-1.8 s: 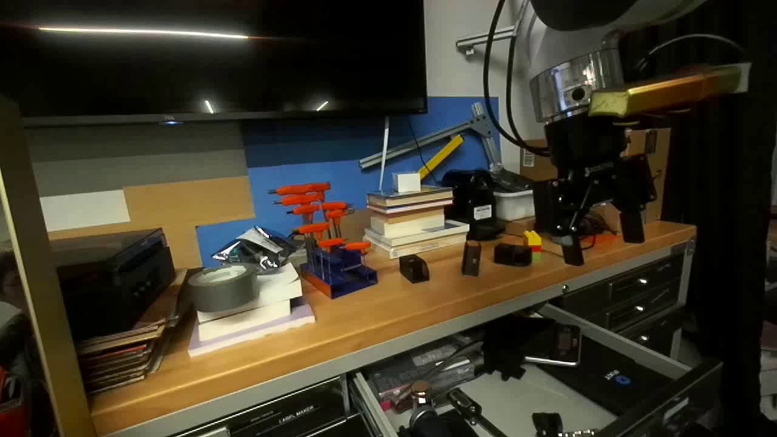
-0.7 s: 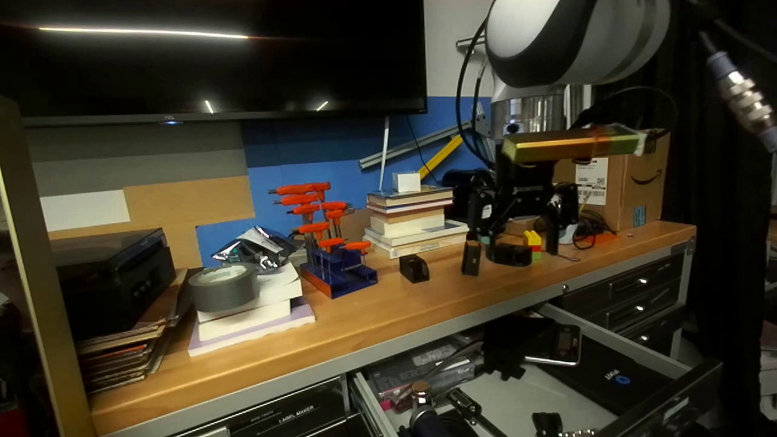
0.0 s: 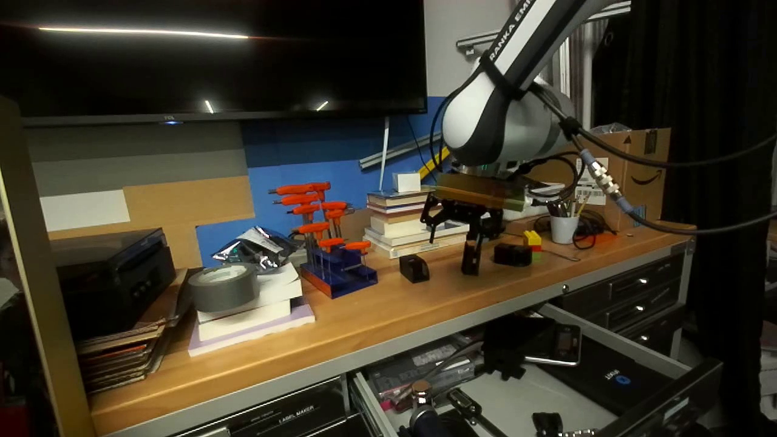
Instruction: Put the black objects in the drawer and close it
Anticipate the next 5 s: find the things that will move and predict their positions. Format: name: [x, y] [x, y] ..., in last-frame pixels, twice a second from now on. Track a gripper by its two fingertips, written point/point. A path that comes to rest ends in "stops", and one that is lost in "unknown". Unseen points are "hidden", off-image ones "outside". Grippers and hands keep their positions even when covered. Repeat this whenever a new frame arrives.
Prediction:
black rectangular block: [471, 259] [471, 259] [471, 259] [471, 259] [471, 259] [471, 259] [472, 259] [473, 259] [481, 268] [522, 300] [557, 364]
gripper: [475, 250]/[433, 242] [476, 259]/[438, 253] [471, 254]/[435, 251] [482, 258]/[444, 260] [487, 259]/[451, 259] [486, 264]/[450, 262] [487, 263]/[462, 260] [481, 262]/[467, 261] [488, 269]/[472, 268] [529, 301]/[509, 302] [564, 368]/[541, 369]

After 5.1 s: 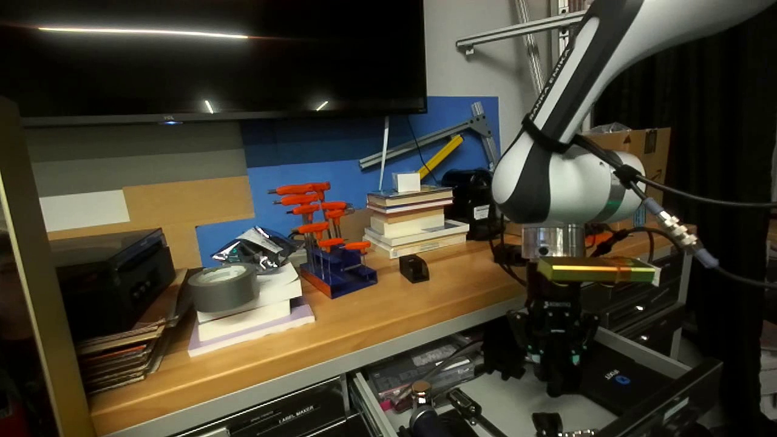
black rectangular block: [562, 373] [552, 418] [527, 424] [507, 429] stops
gripper: [565, 377]/[543, 377] [560, 433]/[539, 436] outside outside [531, 371]/[487, 370] [495, 304]/[453, 302] [464, 270]/[424, 271] [445, 258]/[409, 265] [431, 263]/[399, 272] [430, 267]/[399, 275] [423, 272]/[406, 277]

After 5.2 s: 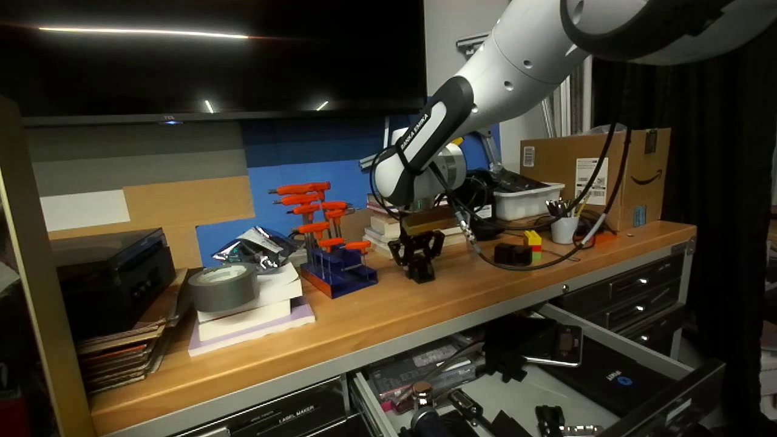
black wedge-shaped holder: [420, 268] [439, 281] [457, 309] [473, 361] [482, 413] hidden hidden hidden hidden hidden hidden
grey drawer with black front: [528, 386] [528, 386] [528, 386] [528, 386] [529, 387] [536, 392] [537, 394] [540, 395] [550, 404] [557, 410] [557, 410]
gripper: [428, 272]/[411, 277] [448, 282]/[429, 287] [468, 315]/[445, 319] [483, 370]/[457, 371] [494, 426]/[464, 426] outside outside outside outside outside outside

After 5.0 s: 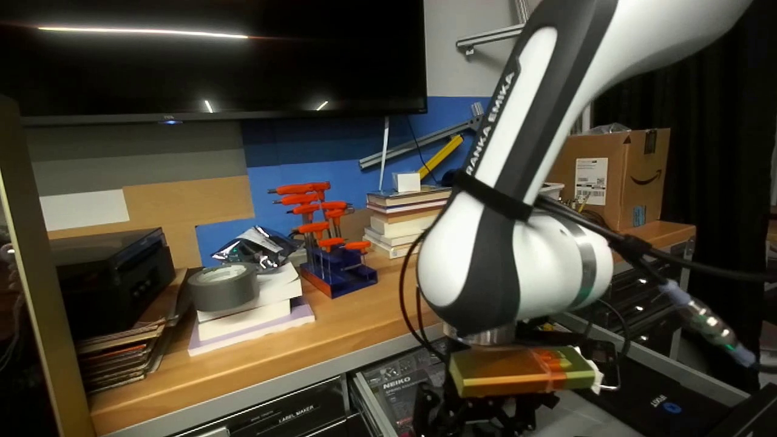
gripper: outside [448, 388]/[386, 392] [460, 284]/[414, 291] [479, 220]/[440, 226] [495, 230]/[458, 230] [512, 236]/[479, 232] [526, 237]/[495, 234] [534, 242]/[503, 241] [531, 245]/[500, 244] [528, 250]/[497, 247] [515, 262]/[483, 256]

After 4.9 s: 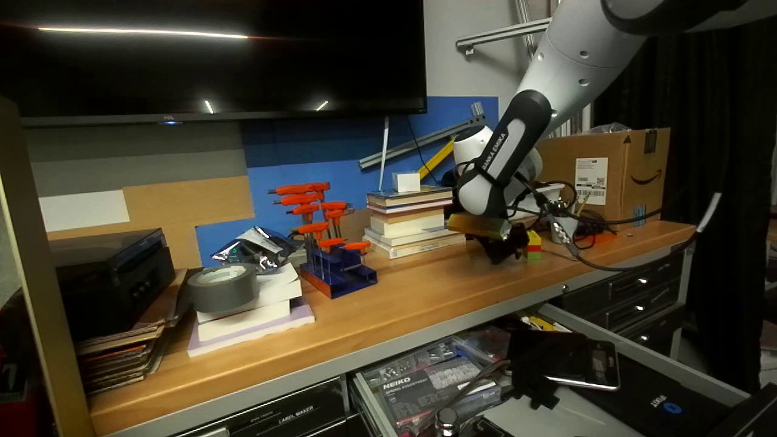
black boxy device: [500, 251] [496, 251] [495, 251] [495, 251] [492, 250] [488, 249] [496, 269] [514, 312] [526, 357] [532, 404] [535, 432]
gripper: [518, 256]/[487, 251] [513, 267]/[481, 261] [507, 264]/[476, 257] [503, 255]/[472, 249] [502, 255]/[475, 251] [497, 256]/[479, 253] [502, 263]/[484, 261] [516, 294]/[492, 292] [562, 349]/[531, 349] [605, 377]/[570, 377] [639, 387]/[586, 383]

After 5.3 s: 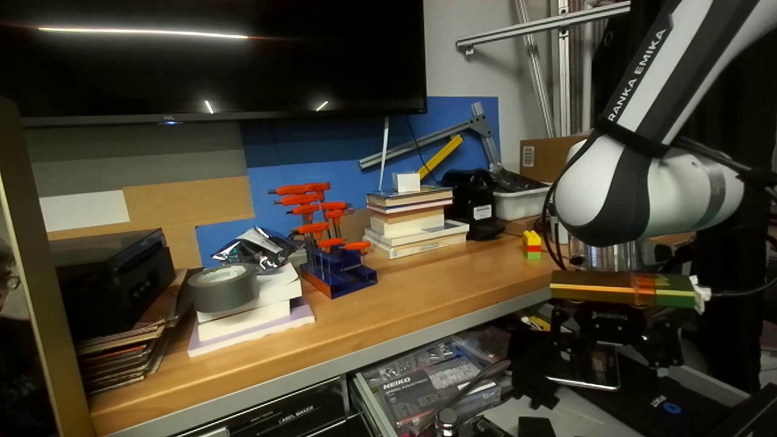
black rectangular block: hidden hidden hidden hidden [467, 412] [441, 386] [422, 370] [422, 370] [422, 370] hidden hidden
black wedge-shaped holder: hidden hidden hidden hidden hidden [486, 420] [463, 396] [463, 396] [463, 396] [457, 390] [451, 384]
black boxy device: [535, 432] [535, 432] [535, 432] [534, 431] [505, 410] [477, 385] [455, 364] [455, 364] [455, 364] [450, 360] [444, 356]
grey drawer with black front: [557, 410] [557, 410] [557, 410] [556, 409] [517, 386] [478, 368] [450, 352] [450, 352] [450, 352] [444, 348] [437, 344]
gripper: [650, 388]/[578, 376] [663, 419]/[589, 398] outside outside outside/[576, 423] [563, 425]/[518, 384] [513, 406]/[473, 368] [522, 396]/[477, 361] [613, 425]/[553, 388] outside outside/[561, 432]

